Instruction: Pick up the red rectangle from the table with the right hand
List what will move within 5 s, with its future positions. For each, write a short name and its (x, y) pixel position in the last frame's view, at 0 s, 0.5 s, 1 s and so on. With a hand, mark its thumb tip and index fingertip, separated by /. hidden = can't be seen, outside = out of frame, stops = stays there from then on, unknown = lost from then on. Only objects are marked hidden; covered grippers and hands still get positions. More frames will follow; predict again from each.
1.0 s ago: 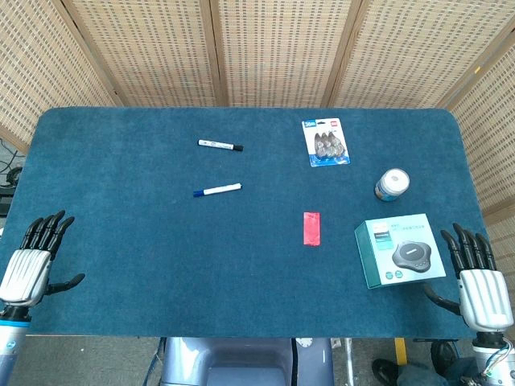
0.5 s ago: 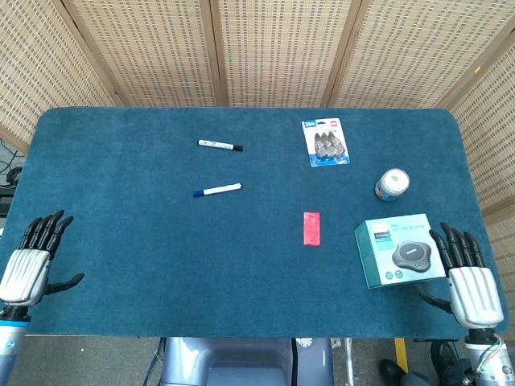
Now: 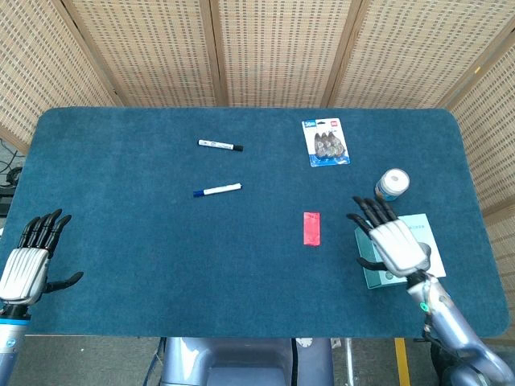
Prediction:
right robot hand: (358, 260)/(348, 216) (320, 249)/(309, 224) (310, 247)/(301, 228) (307, 245)/(297, 227) (307, 243)/(298, 226) (312, 229)/(305, 207) (314, 235)/(306, 213) (313, 242)/(304, 223) (313, 243)/(305, 226) (313, 240)/(306, 226) (312, 238)/(307, 226)

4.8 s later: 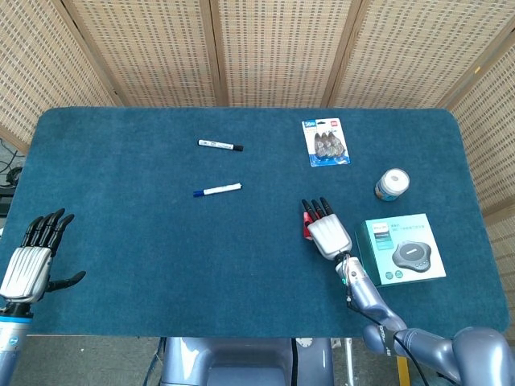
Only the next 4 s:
red rectangular tape strip: (311, 226) (311, 226) (311, 226) (311, 223) (312, 221) (317, 213) (332, 197) (343, 184) (364, 197)
right robot hand: (312, 238)/(307, 226) (312, 237)/(307, 226) (312, 236)/(308, 225) (313, 231)/(311, 220) (317, 224)/(315, 213) (327, 210)/(327, 203) (346, 192)/(346, 184) (356, 180)/(357, 145) (376, 197)/(389, 142)

